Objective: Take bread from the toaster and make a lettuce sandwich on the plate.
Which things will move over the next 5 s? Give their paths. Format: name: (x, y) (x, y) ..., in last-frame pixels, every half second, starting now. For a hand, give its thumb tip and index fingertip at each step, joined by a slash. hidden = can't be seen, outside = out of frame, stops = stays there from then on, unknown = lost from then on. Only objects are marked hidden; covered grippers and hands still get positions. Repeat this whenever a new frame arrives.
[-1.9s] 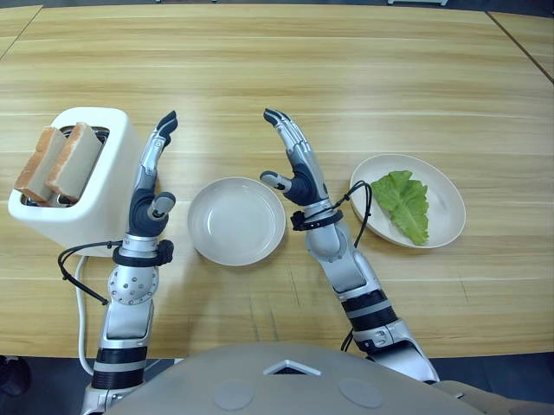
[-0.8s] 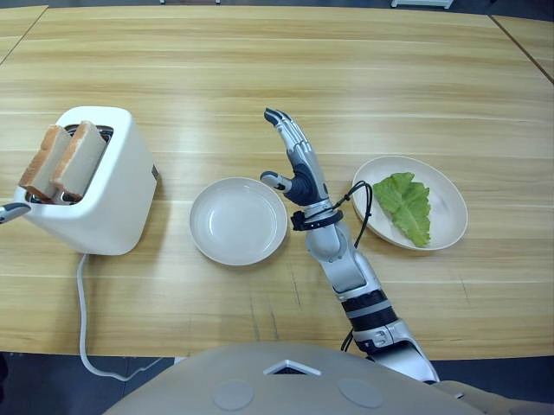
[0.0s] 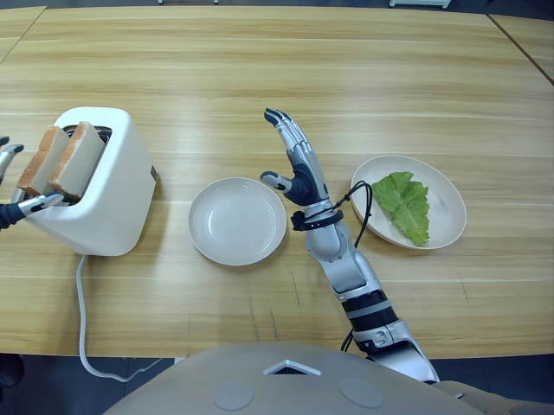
white bread slice: (48, 167) (48, 167) (48, 167) (48, 165) (50, 150) (56, 114) (62, 79) (90, 80) (149, 136) (209, 193) (245, 228)
white bread slice: (79, 163) (79, 163) (79, 163) (81, 162) (84, 161) stops
green lettuce leaf: (404, 204) (404, 204) (404, 204) (404, 204) (404, 204) (405, 205) (406, 205) (405, 202) (402, 192) (399, 183) (371, 185)
large cream plate: (409, 202) (409, 202) (409, 202) (409, 202) (409, 202) (409, 203) (410, 203) (412, 203) (418, 201) (423, 200) (426, 199)
left robot hand: (63, 197)/(23, 147) (68, 193)/(29, 145) (67, 197)/(30, 148) (66, 193)/(28, 145) (59, 173)/(26, 130) (43, 130)/(24, 96) (27, 88)/(23, 62) (45, 83)/(48, 61) (113, 134)/(113, 111) (182, 185)/(178, 160) (197, 205)/(184, 177)
right robot hand: (261, 176)/(265, 113) (280, 167)/(287, 105) (364, 136)/(391, 80) (371, 136)/(402, 81) (376, 143)/(406, 92) (378, 162)/(402, 118) (379, 181)/(399, 144) (380, 191)/(394, 159) (379, 185)/(387, 157) (379, 180)/(381, 155) (354, 186)/(350, 164)

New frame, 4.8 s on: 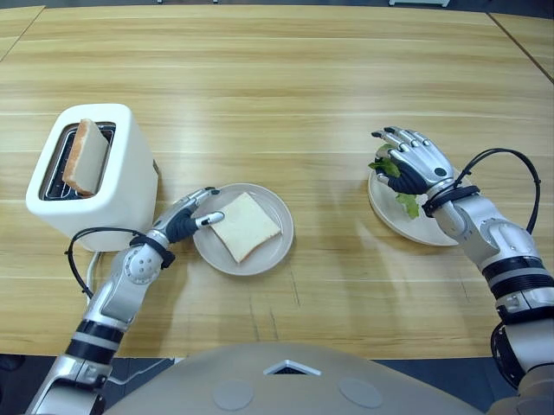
white bread slice: (87, 158) (87, 158) (87, 158) (91, 157) (89, 153) (62, 105) (179, 127) (231, 182) (248, 217) stops
green lettuce leaf: (397, 177) (332, 196) (267, 214) (242, 229) (245, 236) stops
left robot hand: (223, 215)/(217, 190) (159, 190)/(133, 157) (94, 166)/(49, 125) (99, 168)/(59, 137) (100, 163)/(73, 143) (48, 108)/(32, 90) (151, 123)/(145, 95) (211, 172)/(208, 148) (230, 198)/(232, 177) (211, 252)/(217, 237) (191, 324)/(200, 318)
right robot hand: (378, 176)/(377, 154) (319, 202)/(310, 179) (259, 227)/(243, 205) (233, 256)/(202, 210) (229, 265)/(198, 197) (258, 211)/(242, 125) (318, 145)/(341, 52) (322, 144)/(347, 55) (315, 153)/(336, 69) (316, 218)/(325, 169) (318, 299)/(311, 295)

